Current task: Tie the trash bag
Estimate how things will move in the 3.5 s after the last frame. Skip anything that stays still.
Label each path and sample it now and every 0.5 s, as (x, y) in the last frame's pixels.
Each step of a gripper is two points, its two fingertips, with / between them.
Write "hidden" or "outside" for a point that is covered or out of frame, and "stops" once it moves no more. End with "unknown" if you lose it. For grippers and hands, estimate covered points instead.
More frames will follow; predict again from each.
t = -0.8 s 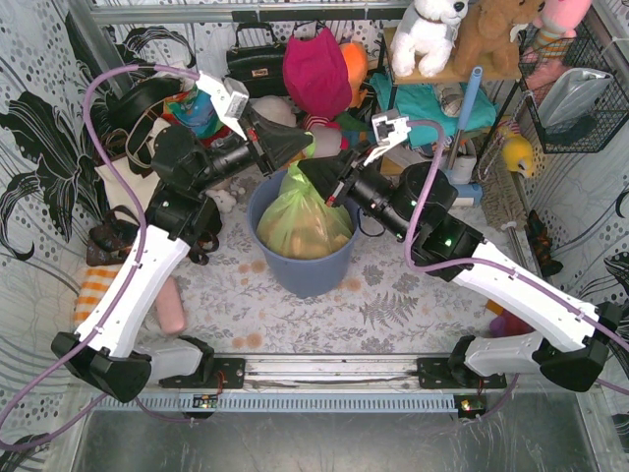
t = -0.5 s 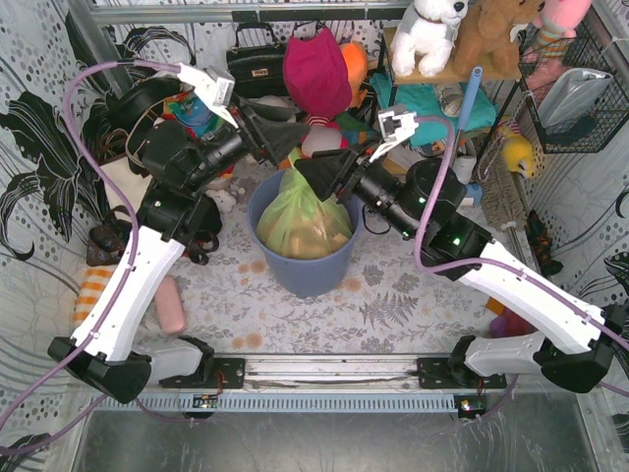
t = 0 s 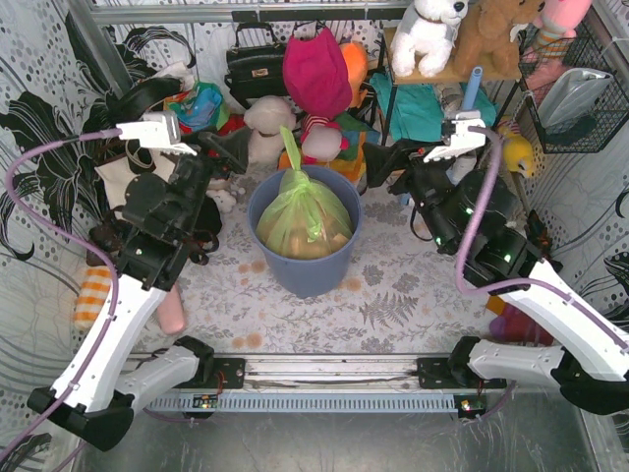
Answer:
robot's left gripper: (214, 126)/(247, 127) (190, 209)/(224, 196) (180, 248)/(211, 232) (188, 229)/(220, 218) (199, 225)/(231, 219) stops
robot's right gripper: (366, 143)/(398, 139) (423, 194)/(461, 199) (447, 242)/(481, 247) (445, 230)/(479, 233) (439, 226)/(472, 227) stops

